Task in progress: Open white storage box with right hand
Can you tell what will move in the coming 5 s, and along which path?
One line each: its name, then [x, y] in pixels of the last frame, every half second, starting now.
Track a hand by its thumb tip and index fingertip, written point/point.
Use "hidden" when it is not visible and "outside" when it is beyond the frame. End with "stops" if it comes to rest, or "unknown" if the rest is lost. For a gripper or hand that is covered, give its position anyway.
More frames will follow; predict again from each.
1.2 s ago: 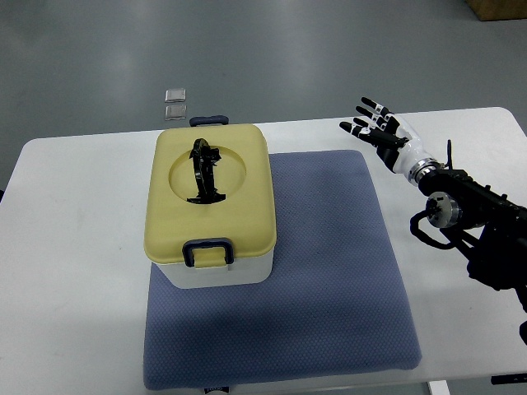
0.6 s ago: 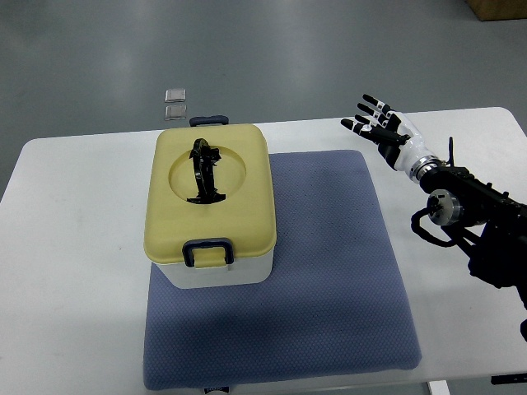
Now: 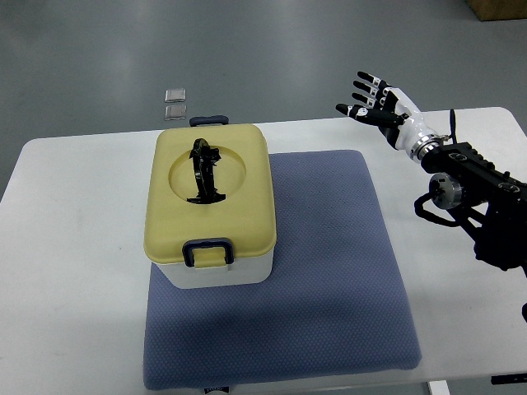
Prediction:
white and black robot hand: [338, 107]/[359, 74] [318, 83]/[334, 31] [266, 101]/[255, 25] [247, 130]/[215, 70] [227, 159]/[175, 115] [216, 176]/[150, 150] [214, 174]/[146, 164] [212, 173]/[145, 170] [215, 173]/[155, 174] [215, 171]/[177, 178] [210, 174]/[189, 184]

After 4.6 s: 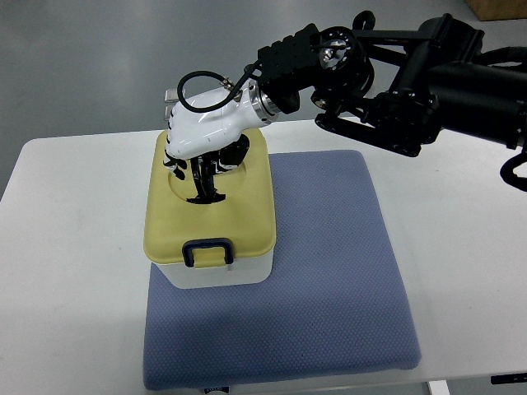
yellow box lid with black handle: [210, 192] [210, 192] [184, 173] [173, 131] [239, 84] [332, 96] [352, 128] [354, 162] [355, 182] stops
white and black robot hand: [214, 170]/[182, 178] [209, 175]/[191, 186] [198, 139]/[177, 147] [194, 87]/[173, 92] [264, 47]/[243, 51] [352, 71]/[329, 75] [369, 106]/[346, 110] [369, 141]/[346, 145] [369, 158]/[345, 153] [368, 147]/[342, 124] [345, 105]/[330, 63]

